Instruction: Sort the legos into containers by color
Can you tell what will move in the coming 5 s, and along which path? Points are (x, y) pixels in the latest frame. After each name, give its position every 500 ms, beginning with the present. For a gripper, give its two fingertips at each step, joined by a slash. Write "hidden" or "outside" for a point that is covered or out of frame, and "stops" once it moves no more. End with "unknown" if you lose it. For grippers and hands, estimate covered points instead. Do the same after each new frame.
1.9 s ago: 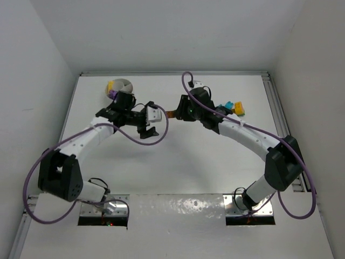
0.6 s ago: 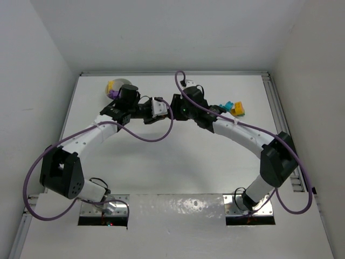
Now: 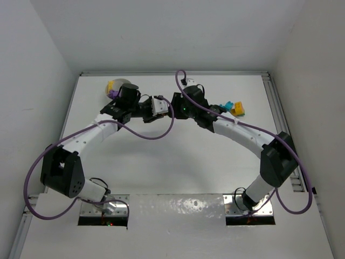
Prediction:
brown lego brick: (164, 113) (151, 114) hidden (129, 91) (128, 91) (128, 92) (127, 94) hidden hidden hidden hidden
small green lego brick: hidden (187, 99) (187, 104) (187, 104) (187, 104) (187, 103) (187, 103) (180, 106) hidden hidden hidden
robot's left gripper: (163, 109)/(164, 116) (147, 112)/(150, 118) (124, 88)/(129, 88) (126, 91)/(131, 89) (124, 89)/(129, 87) (123, 89)/(129, 87) (123, 88)/(129, 86) (142, 83)/(149, 93) (165, 105)/(167, 124) (167, 104)/(168, 112) (161, 104)/(163, 111)
robot's right gripper: (167, 111)/(172, 112) (184, 101)/(190, 102) (187, 104)/(192, 106) (187, 105)/(192, 106) (187, 105)/(193, 106) (188, 104)/(193, 105) (188, 103)/(194, 104) (184, 106)/(189, 106) (166, 110)/(171, 110) (163, 108)/(168, 108) (167, 104)/(179, 106)

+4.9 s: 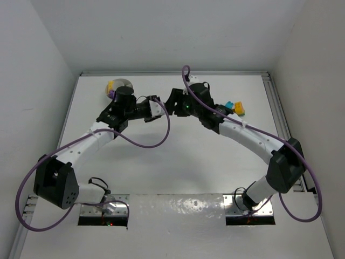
rounded yellow lego brick: (238, 107) (238, 107) (238, 107) (238, 107) (238, 107) (238, 107) (238, 107) (238, 107) (239, 106) (243, 102) (247, 98)
long yellow lego brick: (237, 112) hidden hidden hidden hidden hidden hidden hidden (238, 111) (242, 106) (246, 101)
robot's left gripper: (164, 105)/(166, 112) (145, 86)/(149, 90) (125, 66)/(130, 68) (121, 78)/(126, 79) (122, 79)/(127, 81) (120, 77)/(128, 79) (120, 65)/(129, 67) (121, 75)/(130, 78) (122, 77)/(130, 79) (124, 78)/(133, 80) (147, 84)/(155, 93)
robot's right gripper: (163, 107)/(173, 108) (185, 95)/(199, 99) (185, 100)/(199, 102) (184, 103)/(198, 105) (185, 105)/(199, 107) (186, 106)/(200, 107) (223, 101)/(236, 104) (235, 113)/(249, 112) (235, 110)/(245, 108) (239, 110)/(244, 109) (248, 98)/(254, 98)

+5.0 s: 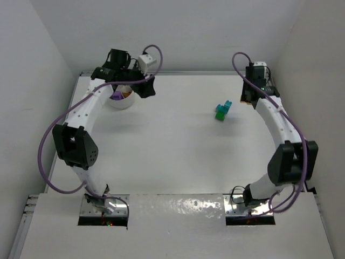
rounded yellow lego brick: (247, 98) (223, 100) (198, 101) (174, 103) (178, 102) (190, 98) (193, 100) (200, 124) (205, 140) stops
long yellow lego brick: (246, 101) (219, 102) (191, 103) (164, 104) (164, 106) (161, 106) (155, 103) (156, 103) (159, 107) (163, 116) (168, 117)
robot's left gripper: (147, 84)/(155, 93) (169, 106)/(174, 125) (160, 100)/(169, 119) (165, 100)/(170, 114) (167, 105)/(169, 112) (159, 108)/(162, 114) (152, 103)/(156, 108) (155, 104)/(159, 110) (156, 105)/(160, 110) (164, 118)/(164, 124) (166, 120)/(165, 127)
robot's right gripper: (248, 98)/(254, 98) (189, 108)/(195, 108) (173, 103)/(178, 104) (171, 103)/(175, 103) (172, 103)/(176, 103) (188, 95)/(193, 96) (190, 99)/(195, 100) (198, 137)/(203, 136) (196, 142)/(210, 137) (177, 130)/(183, 115) (165, 130)/(169, 119)

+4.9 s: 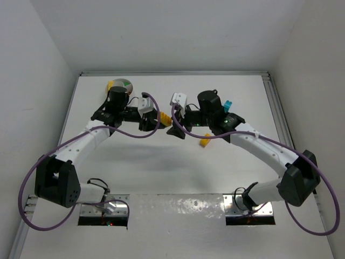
long yellow lego brick: (164, 119) (176, 114) (187, 108) (194, 106) (194, 107) (193, 108) (190, 110) (178, 110) (163, 117) (156, 120) (155, 123)
green lego brick: hidden hidden (158, 117) hidden hidden hidden (127, 83) stops
robot's left gripper: (165, 120)/(165, 126) (165, 121)/(165, 128) (156, 114)/(158, 119) (129, 59)/(135, 60) (120, 79)/(126, 80) (119, 80)/(128, 83) (120, 68)/(131, 72) (152, 85)/(152, 102) (158, 109)/(155, 122) (157, 112)/(155, 119) (155, 116)/(154, 120)
robot's right gripper: (167, 132)/(170, 119) (165, 124)/(166, 120) (188, 113)/(193, 109) (192, 113)/(197, 110) (191, 113)/(196, 111) (191, 115)/(196, 113) (190, 115)/(195, 112) (178, 117)/(182, 113) (163, 124)/(166, 122) (157, 126)/(160, 124) (157, 129)/(161, 126)

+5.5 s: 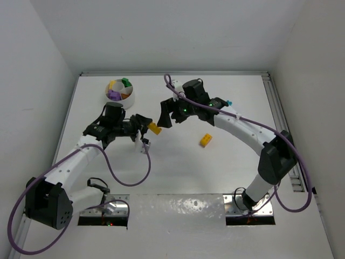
long yellow lego brick: (154, 128) (149, 102) (116, 83) (102, 76) (109, 82) (108, 86) (108, 88) stops
robot's left gripper: (152, 121)/(150, 125) (142, 101)/(144, 106) (98, 73)/(102, 74) (100, 84)/(104, 85) (104, 86)/(108, 86) (104, 87)/(110, 88) (104, 85)/(111, 86) (108, 86)/(112, 86) (104, 86)/(114, 89) (99, 73)/(111, 76) (98, 73)/(107, 75)
robot's right gripper: (159, 124)/(171, 117) (183, 102)/(201, 98) (186, 110)/(204, 106) (184, 112)/(201, 109) (184, 112)/(202, 110) (184, 111)/(202, 109) (185, 111)/(201, 109) (185, 112)/(201, 110) (186, 113)/(201, 110) (190, 114)/(207, 113) (194, 125)/(212, 128)

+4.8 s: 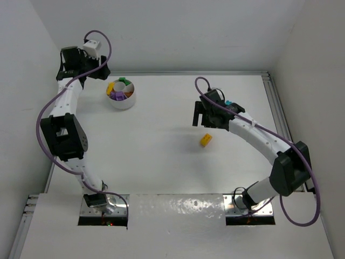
rounded yellow lego brick: (205, 140) (205, 140) (205, 140) (204, 140) (173, 134) (156, 129) (154, 126) (147, 111) (121, 84) (108, 85) (101, 86)
robot's left gripper: (99, 68)/(110, 71) (98, 77)/(107, 79) (102, 77)/(110, 79) (108, 78)/(116, 81) (134, 101)/(134, 116) (155, 120)/(150, 135) (155, 125)/(153, 132) (149, 111)/(150, 116) (101, 76)/(107, 78) (94, 83)/(100, 83) (99, 92)/(105, 91)
robot's right gripper: (196, 123)/(214, 125) (196, 132)/(213, 136) (196, 139)/(211, 143) (202, 141)/(207, 142) (178, 141)/(182, 136) (156, 134)/(158, 128) (156, 132)/(157, 126) (163, 131)/(174, 118) (168, 127)/(182, 117) (169, 130)/(183, 120) (169, 130)/(183, 120)

